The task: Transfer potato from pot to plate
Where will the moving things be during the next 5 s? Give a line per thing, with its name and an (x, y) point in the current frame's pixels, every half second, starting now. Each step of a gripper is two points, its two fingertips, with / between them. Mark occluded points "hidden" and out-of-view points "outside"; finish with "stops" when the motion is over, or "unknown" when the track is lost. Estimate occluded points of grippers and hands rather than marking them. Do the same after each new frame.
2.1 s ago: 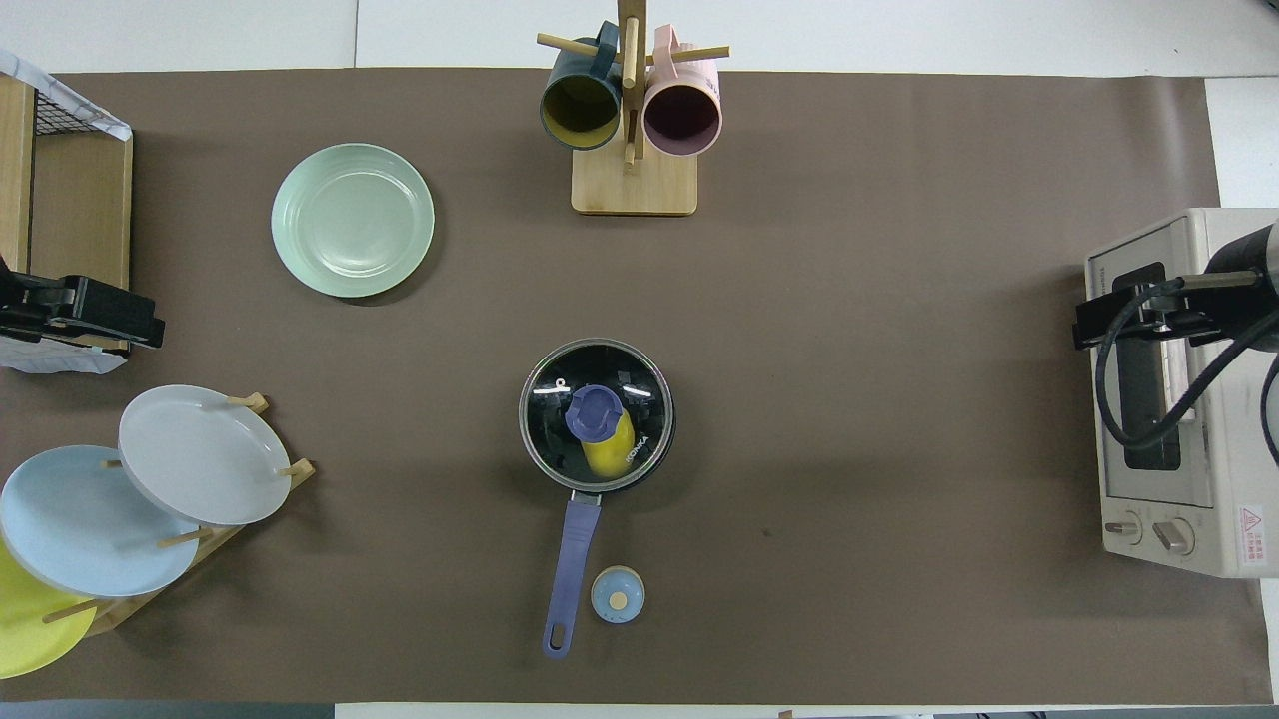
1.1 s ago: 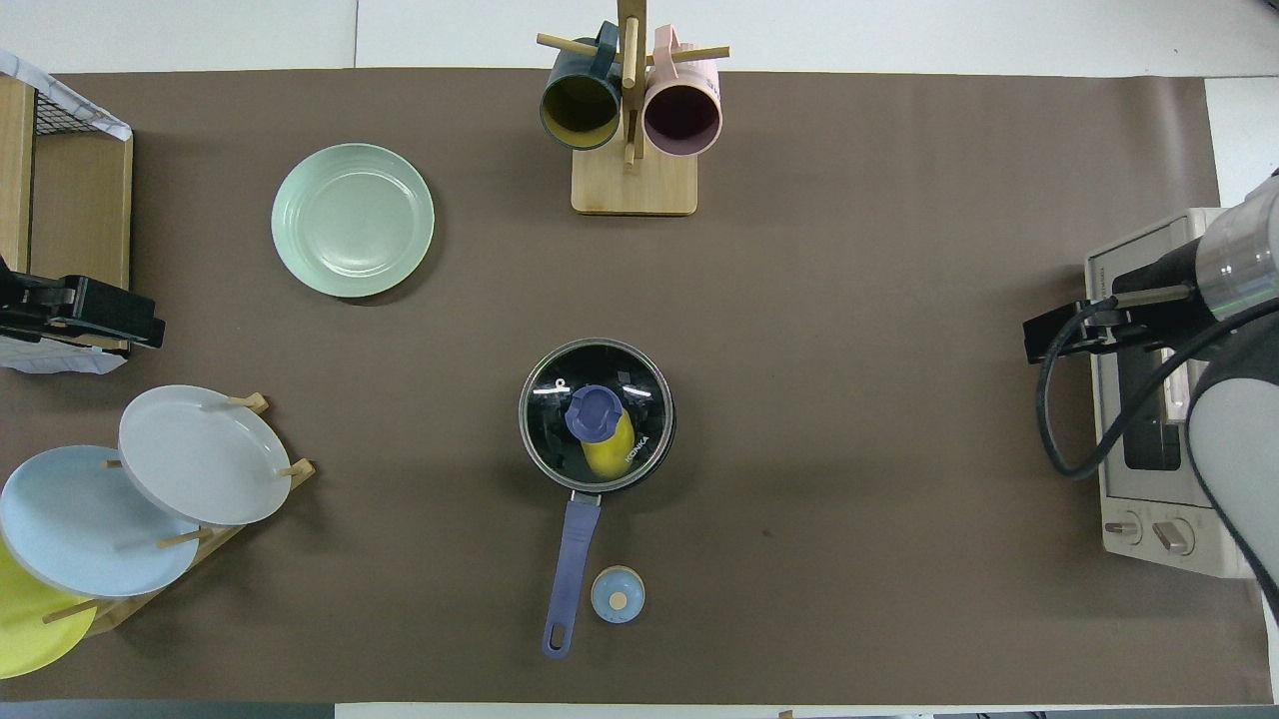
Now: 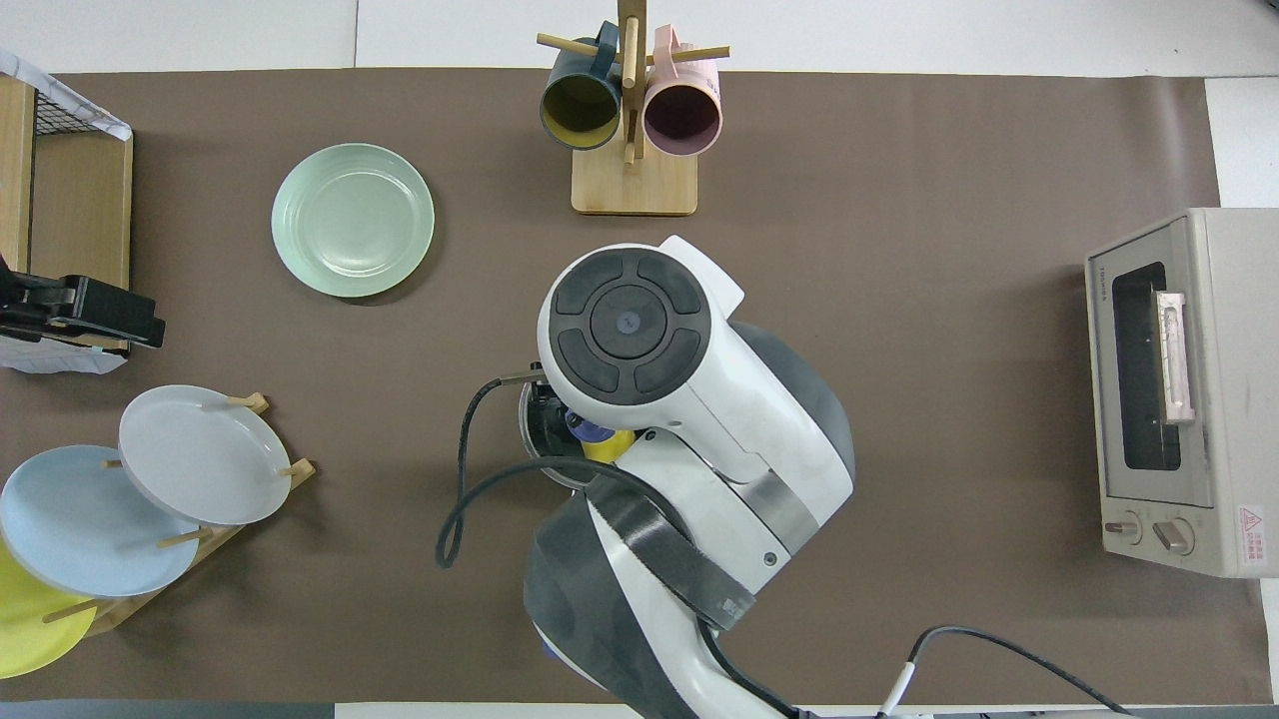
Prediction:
glass lid with blue knob: (596, 413) (596, 413) (596, 413) (596, 413) (596, 413) (596, 413) (596, 413) (596, 413) (596, 413) (779, 318) (912, 291)
robot's left gripper: (143, 331)/(23, 327) (143, 331)/(23, 327) (143, 331)/(23, 327) (143, 331)/(23, 327) (143, 331)/(23, 327) (143, 331)/(23, 327) (143, 331)/(23, 327) (143, 331)/(23, 327) (143, 331)/(23, 327) (191, 324)/(72, 322) (458, 371)/(351, 380)
robot's right gripper: (657, 377)/(565, 385) (610, 377)/(528, 393) (618, 373)/(541, 395) (629, 375)/(553, 395) (629, 381)/(552, 398) (629, 391)/(553, 408) (618, 394)/(566, 406) (618, 392)/(572, 402) (650, 369)/(603, 384) (807, 285)/(762, 308) (943, 265)/(909, 294)

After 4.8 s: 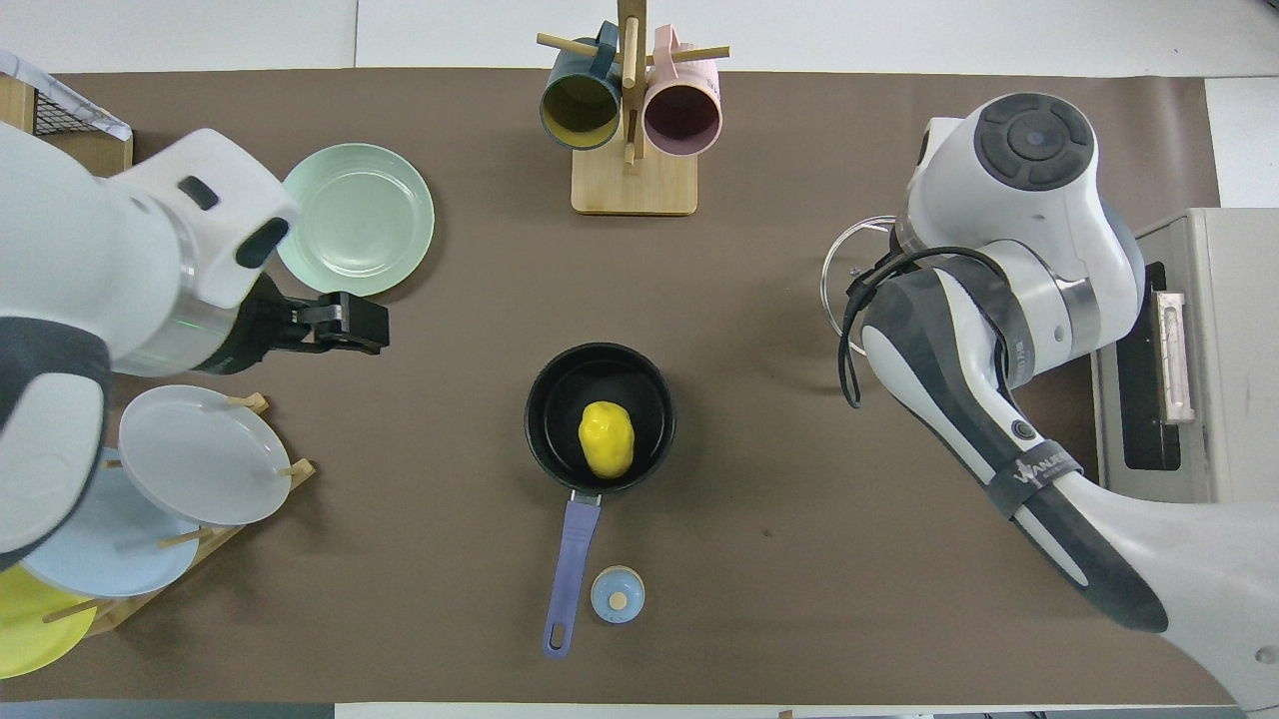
glass lid with blue knob: (891, 284) (944, 302) (951, 311) stops
yellow potato: (605, 439) (605, 439) (605, 439) (605, 439) (605, 439) (605, 439) (605, 439) (605, 435) (563, 395) (412, 291) (307, 210)
robot's left gripper: (359, 335)/(247, 343) (571, 407)/(477, 417) (631, 416)/(551, 425) (632, 413)/(556, 423) (632, 416)/(559, 424) (640, 428)/(568, 434) (637, 430)/(571, 434) (628, 429)/(581, 433) (587, 370)/(532, 379) (363, 232)/(303, 241) (314, 190)/(264, 193)
robot's right gripper: (915, 260)/(876, 286) (962, 274)/(930, 304) (982, 265)/(926, 312) (1081, 279)/(989, 311) (1119, 314)/(1009, 337) (1141, 346)/(1027, 366) (1151, 345)/(1037, 363) (1166, 338)/(1052, 354) (1181, 343)/(1068, 352) (1202, 344)/(1089, 348) (1242, 343)/(1129, 341)

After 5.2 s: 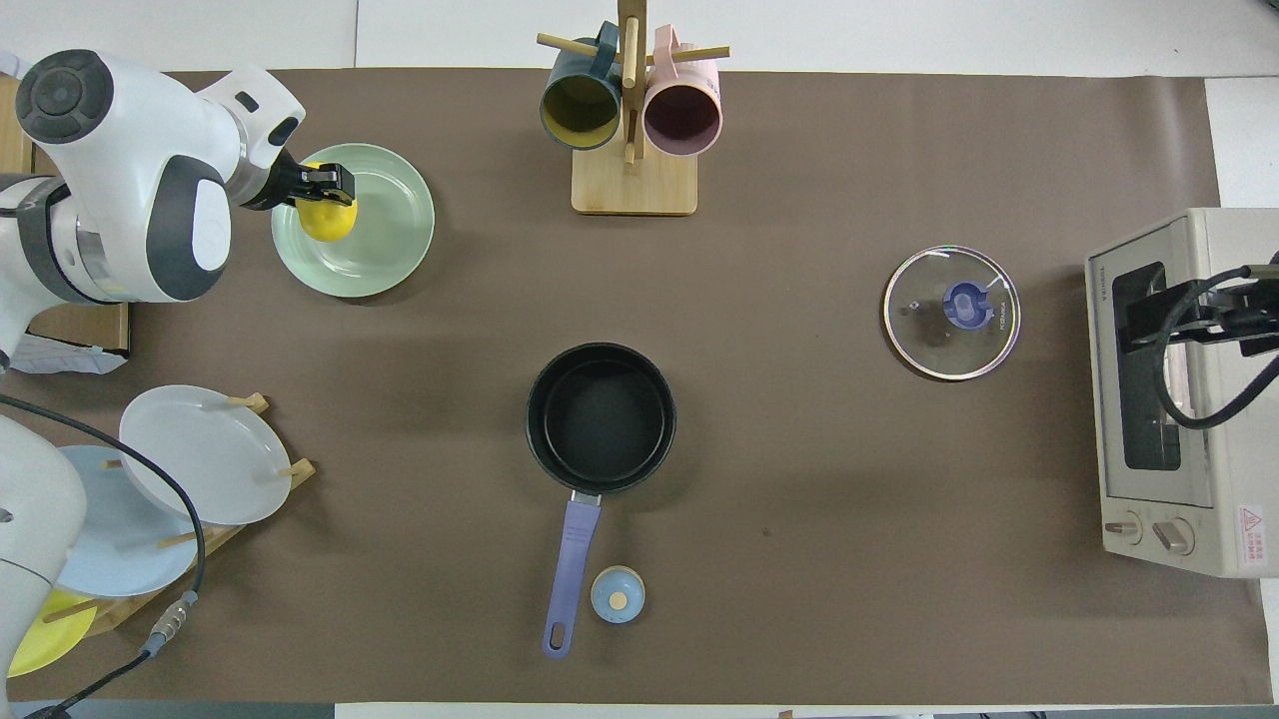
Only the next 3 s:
robot's left gripper: (334, 190)/(286, 192) (345, 205)/(298, 204) (350, 200)/(277, 198) (260, 189)/(170, 190) (136, 272)/(16, 275) (161, 327)/(44, 337) (144, 344)/(23, 353)

